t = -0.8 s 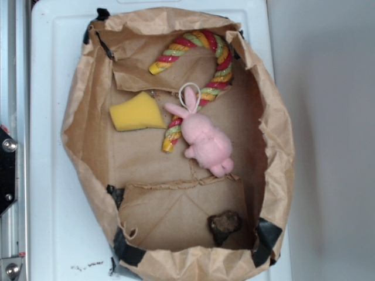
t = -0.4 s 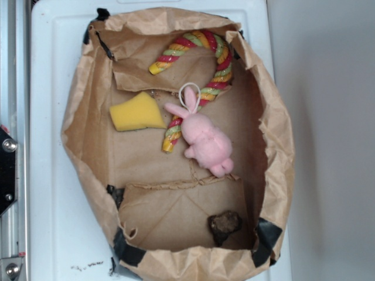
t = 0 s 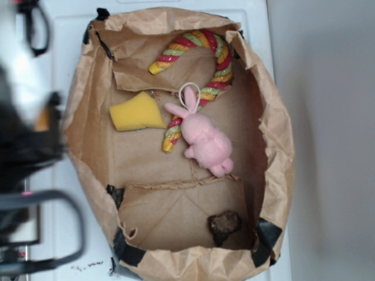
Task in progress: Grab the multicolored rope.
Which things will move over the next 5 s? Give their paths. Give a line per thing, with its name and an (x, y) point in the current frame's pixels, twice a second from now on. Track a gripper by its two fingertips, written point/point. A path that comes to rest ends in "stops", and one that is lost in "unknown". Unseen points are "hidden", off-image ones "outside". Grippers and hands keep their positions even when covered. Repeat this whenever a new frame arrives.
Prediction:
robot gripper: (0, 122)/(43, 119) (87, 121)/(143, 118) (143, 118)/(204, 112) (151, 115)/(207, 99) (159, 111)/(210, 86) (167, 107)/(215, 75) (177, 102)/(221, 70) (187, 100)/(227, 69) (193, 99)/(233, 69) (200, 98)/(238, 70) (207, 97)/(243, 71)

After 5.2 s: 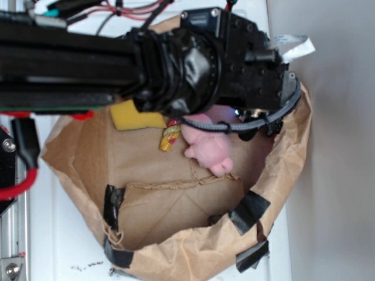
multicolored rope: (193, 87) (193, 87) (193, 87) (193, 87) (193, 87) (193, 87) (192, 87) (185, 88) (170, 89) (143, 108) (127, 128)
pink plush bunny: (204, 138) (204, 138) (204, 138) (203, 137) (203, 136) (203, 136) (203, 136) (202, 138) (197, 143) (172, 148) (150, 151)
robot gripper: (210, 97)/(245, 71) (208, 92)/(244, 69) (204, 88)/(241, 68) (197, 92)/(230, 71) (198, 91)/(224, 75) (201, 89)/(218, 81) (200, 88)/(216, 84) (189, 89)/(205, 86) (165, 88)/(181, 84) (129, 108)/(145, 103) (107, 130)/(123, 124)

